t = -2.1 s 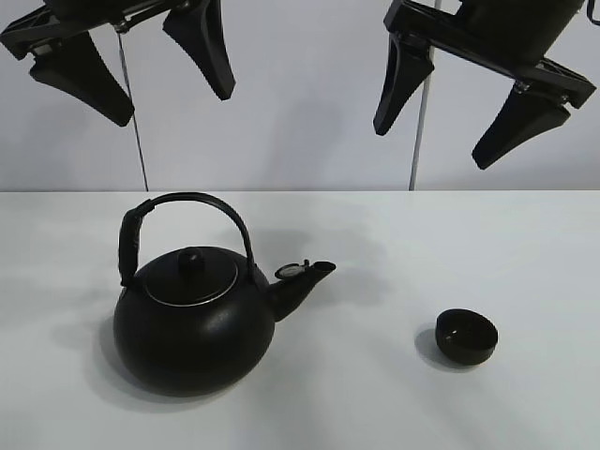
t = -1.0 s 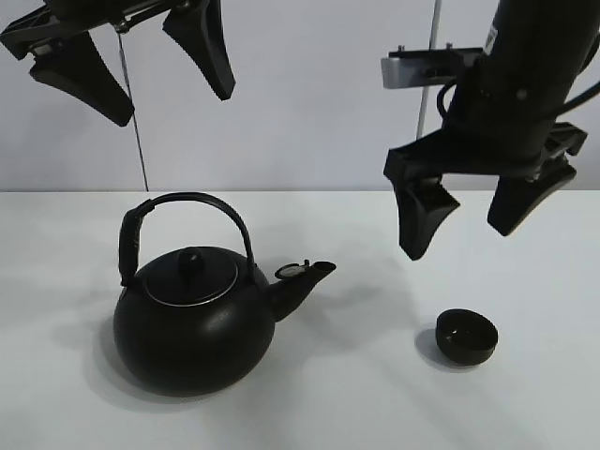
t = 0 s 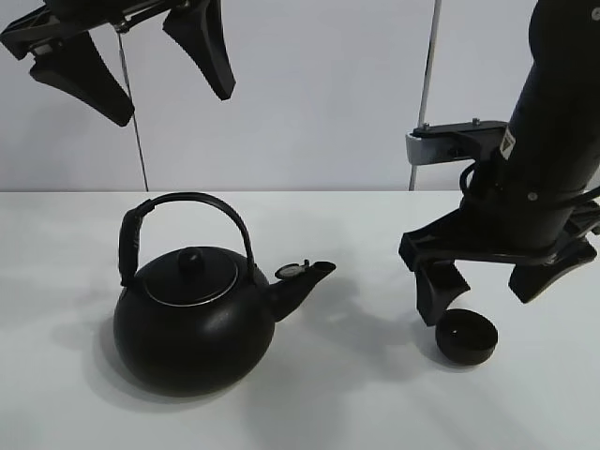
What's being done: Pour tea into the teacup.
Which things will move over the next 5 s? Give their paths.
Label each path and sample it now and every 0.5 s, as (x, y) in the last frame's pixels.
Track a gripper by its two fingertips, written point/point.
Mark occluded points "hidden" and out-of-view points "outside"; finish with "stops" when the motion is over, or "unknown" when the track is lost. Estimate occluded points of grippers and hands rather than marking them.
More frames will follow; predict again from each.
small black teacup: (466, 337) (466, 337) (466, 337) (466, 334) (465, 330) (442, 292) (413, 288) (386, 301) (383, 317) (378, 320) (377, 324)
right gripper: (429, 324)/(521, 301) (427, 335)/(513, 313) (425, 345)/(505, 325) (429, 348)/(500, 332) (436, 348)/(497, 337) (414, 309)/(472, 302) (384, 306)/(441, 296) (361, 323)/(412, 307) (360, 340)/(409, 322) (356, 343)/(403, 324) (355, 348)/(404, 327)

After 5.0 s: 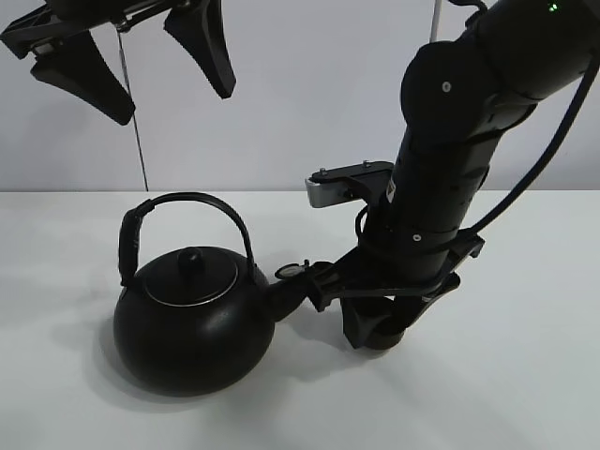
right gripper: (355, 348)/(404, 327) (351, 350)/(408, 325) (352, 339)/(432, 307) (380, 282)/(474, 262) (405, 212)/(506, 216) (431, 142)/(538, 170) (418, 124)/(522, 163) (403, 107)/(504, 158) (399, 102)/(499, 157) stops

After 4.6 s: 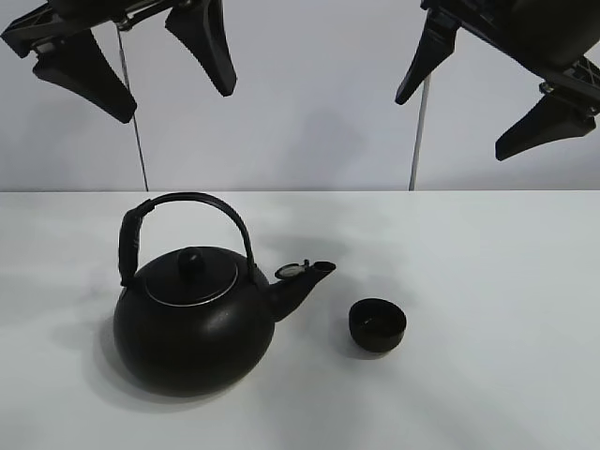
left gripper: (127, 120)/(228, 94) (127, 120)/(228, 94) (127, 120)/(228, 94) (128, 121)/(224, 94) (132, 143)/(128, 113) (126, 166)/(47, 135) (110, 200)/(29, 170) (141, 242)/(69, 205) (150, 236)/(80, 196) (163, 243)/(95, 203) (179, 252)/(114, 216)
right gripper: (399, 102)/(499, 157) (399, 99)/(498, 154) (398, 98)/(497, 152) (398, 97)/(497, 152) (398, 93)/(495, 146) (398, 88)/(494, 141) (397, 82)/(492, 136) (397, 73)/(490, 127) stops

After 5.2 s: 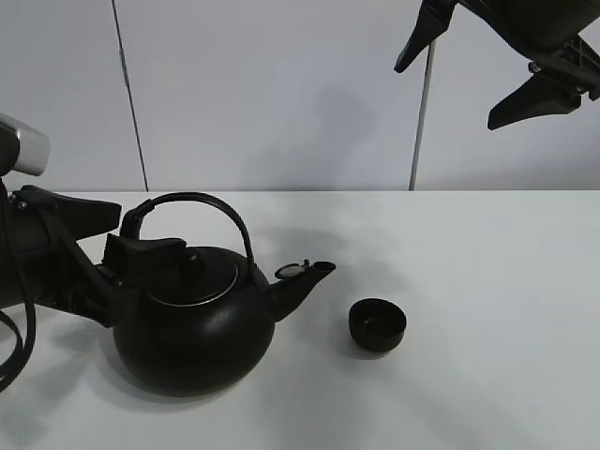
black teapot: (200, 307) (200, 307) (200, 307) (193, 309) (203, 296) (243, 264) (251, 256) (250, 258) (249, 258) (233, 252) (213, 259)
left gripper: (185, 250)/(120, 216) (182, 234)/(115, 204) (180, 242)/(119, 217) (164, 234)/(145, 225) (184, 214)/(170, 207) (231, 185)/(218, 177) (248, 177)/(236, 168) (253, 176)/(241, 168) (253, 176)/(242, 168) (221, 172)/(208, 165) (190, 180)/(176, 173)

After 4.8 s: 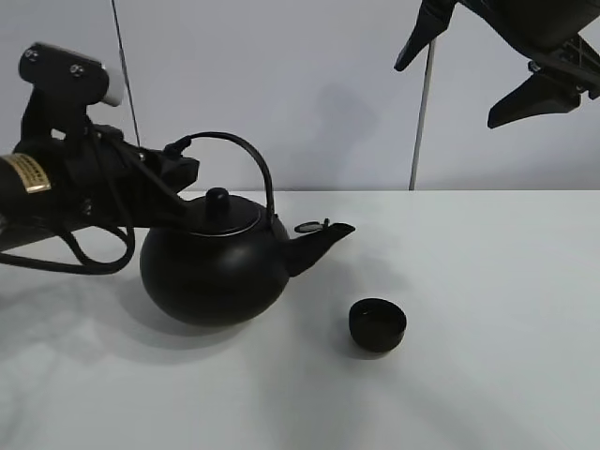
black teapot: (221, 248) (195, 283) (187, 296) (183, 304) stops
left gripper: (198, 170)/(184, 162) (173, 203)/(158, 196) (169, 210)/(144, 200) (170, 209)/(133, 197) (178, 230)/(121, 211) (181, 238)/(106, 213) (159, 176)/(83, 150) (147, 115)/(80, 86) (56, 81)/(136, 64) (77, 110)/(188, 88) (110, 139)/(221, 110)
right gripper: (397, 69)/(490, 124) (397, 69)/(490, 124) (397, 69)/(490, 124) (397, 69)/(490, 124) (397, 69)/(490, 124) (397, 69)/(490, 124) (397, 69)/(490, 124) (397, 69)/(490, 124) (397, 69)/(490, 124) (396, 75)/(490, 130) (395, 83)/(489, 140)

